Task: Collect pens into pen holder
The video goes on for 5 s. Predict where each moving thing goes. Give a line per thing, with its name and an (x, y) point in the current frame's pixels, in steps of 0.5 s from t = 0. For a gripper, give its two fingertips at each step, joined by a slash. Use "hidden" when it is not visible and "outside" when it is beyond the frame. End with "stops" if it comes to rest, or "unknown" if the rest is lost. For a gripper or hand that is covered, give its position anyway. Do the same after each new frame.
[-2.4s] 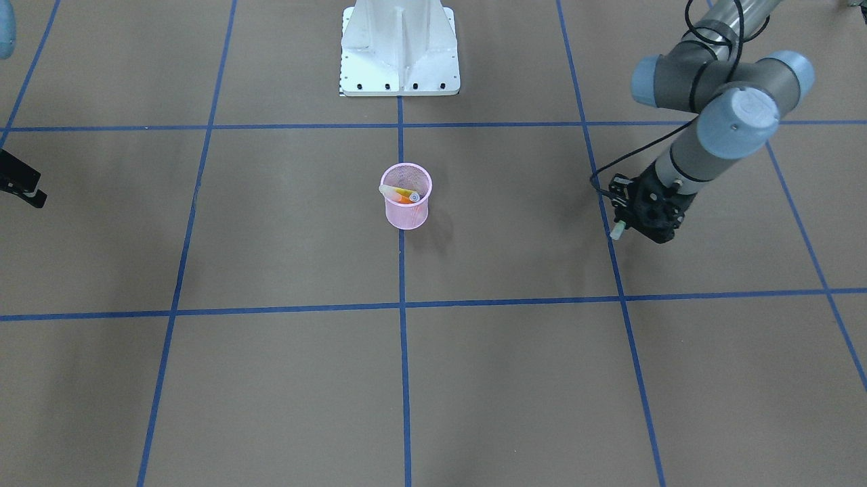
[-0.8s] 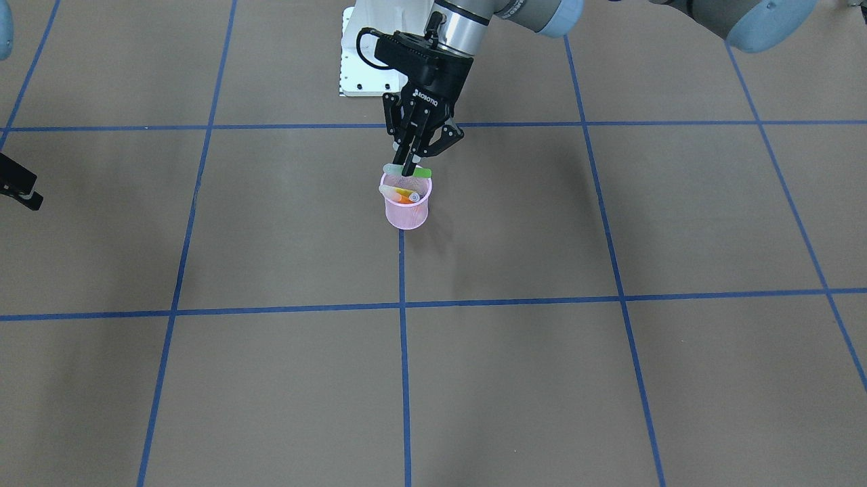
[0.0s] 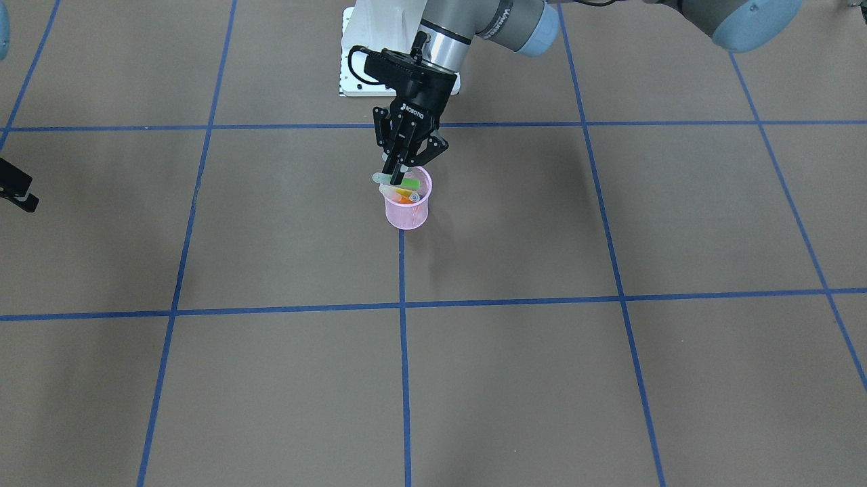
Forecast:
robot's left gripper: (392, 183)/(385, 179) (391, 180)/(381, 173) (466, 187)/(422, 163) (673, 226)/(618, 206) (840, 225)/(783, 213) outside/(854, 192) outside/(858, 189) outside/(861, 191) outside/(863, 193) outside outside/(866, 188)
robot's right gripper: (33, 206)/outside (34, 210)/outside (21, 212)/outside outside outside outside outside outside outside stops

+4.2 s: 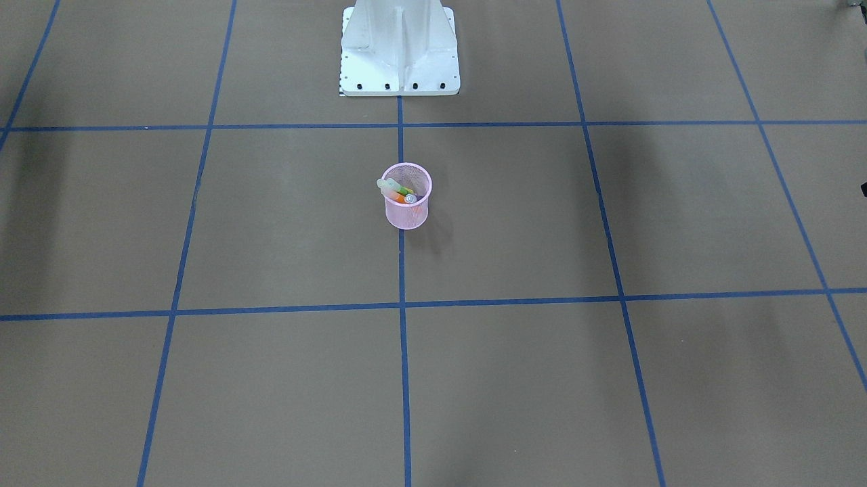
robot's left gripper: outside/(866, 194) outside outside outside stops

